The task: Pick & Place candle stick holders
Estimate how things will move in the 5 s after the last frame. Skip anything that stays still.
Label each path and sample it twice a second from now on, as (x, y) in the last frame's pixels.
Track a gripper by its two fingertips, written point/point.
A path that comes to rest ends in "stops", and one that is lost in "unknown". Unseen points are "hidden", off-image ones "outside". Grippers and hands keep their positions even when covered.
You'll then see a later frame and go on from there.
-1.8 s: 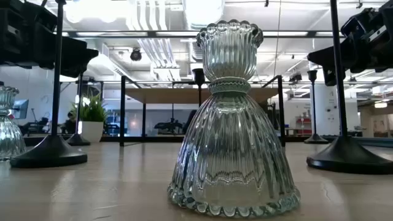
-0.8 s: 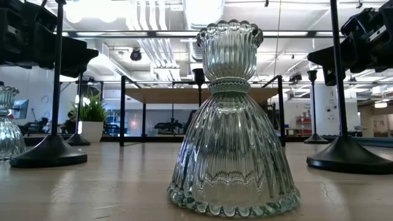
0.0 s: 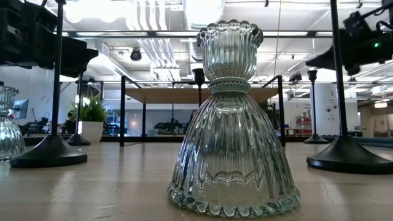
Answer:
black metal candlestick holder: (315, 107) (315, 107) (315, 107) (315, 107) (315, 107) (315, 107) (315, 107) (315, 105) (303, 69) (273, 42) (248, 41)
robot's right gripper: (307, 65)/(307, 65) (320, 72)/(329, 73) (316, 84)/(325, 85) (308, 89)/(319, 90) (309, 94)/(320, 94) (304, 96)/(314, 95) (307, 95)/(311, 95) (308, 93)/(308, 93) (296, 57)/(296, 57) (265, 22)/(265, 22) (235, 26)/(235, 26)

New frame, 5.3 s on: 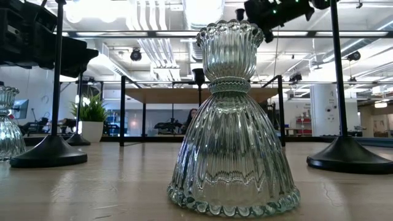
robot's right gripper: (235, 35)/(235, 35) (237, 44)/(237, 44) (236, 52)/(236, 52) (239, 53)/(240, 53) (241, 54)/(241, 55) (240, 55)/(242, 56) (242, 53)/(246, 56) (260, 39)/(263, 43) (282, 27)/(279, 33) (322, 31)/(318, 36) (339, 42)/(333, 49)

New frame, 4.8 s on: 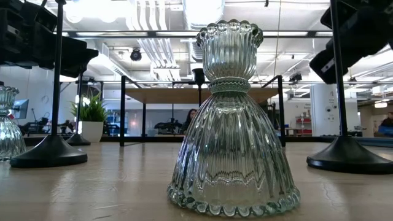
black metal candlestick holder: (344, 85) (344, 85) (344, 85) (316, 59) (288, 34) (259, 19) (229, 19) (200, 20) (205, 43) (200, 53) (198, 59)
robot's right gripper: (333, 45)/(329, 49) (337, 36)/(324, 49) (345, 12)/(321, 32) (332, 4)/(326, 9) outside outside outside outside (196, 32)/(196, 32) (200, 38)/(200, 38) (194, 42)/(194, 42)

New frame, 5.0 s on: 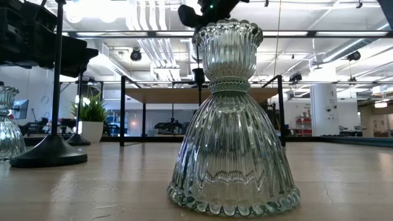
robot's right gripper: (194, 42)/(194, 42) (197, 49)/(197, 50) (200, 52)/(200, 52) (202, 54)/(202, 54) (199, 54)/(199, 54) (199, 55)/(201, 56) (198, 54)/(204, 55) (198, 47)/(208, 50) (231, 37)/(236, 39) (288, 15)/(288, 18) (315, 1)/(315, 1)

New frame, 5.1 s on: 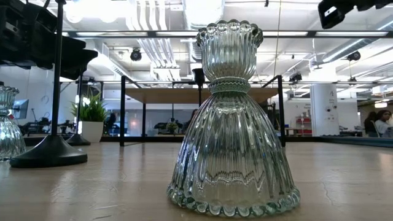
robot's left gripper: (95, 64)/(84, 56) (96, 61)/(86, 53) (104, 55)/(101, 46) (104, 56)/(103, 50) (90, 54)/(88, 46) (87, 64)/(89, 58) (76, 88)/(80, 86) (71, 85)/(77, 84) (68, 85)/(73, 85) (70, 96)/(78, 96) (69, 90)/(82, 90)
robot's right gripper: outside outside (319, 12)/(319, 12) (315, 23)/(315, 23) (315, 25)/(315, 25) stops

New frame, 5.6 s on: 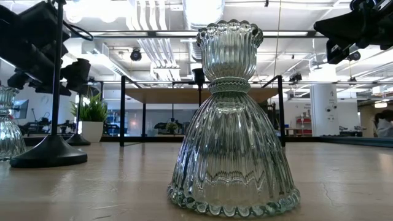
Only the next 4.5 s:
black metal candlestick holder: (79, 102) (79, 102) (80, 96) (86, 68) (91, 40) (100, 16) (127, 31) (153, 45) (157, 61) (159, 65)
robot's left gripper: (72, 92)/(86, 93) (73, 94)/(86, 94) (78, 91)/(87, 91) (85, 91)/(85, 91) (104, 55)/(104, 55) (121, 7)/(121, 7) (157, 11)/(157, 11) (166, 38)/(166, 38) (165, 53)/(165, 53) (166, 57)/(166, 57)

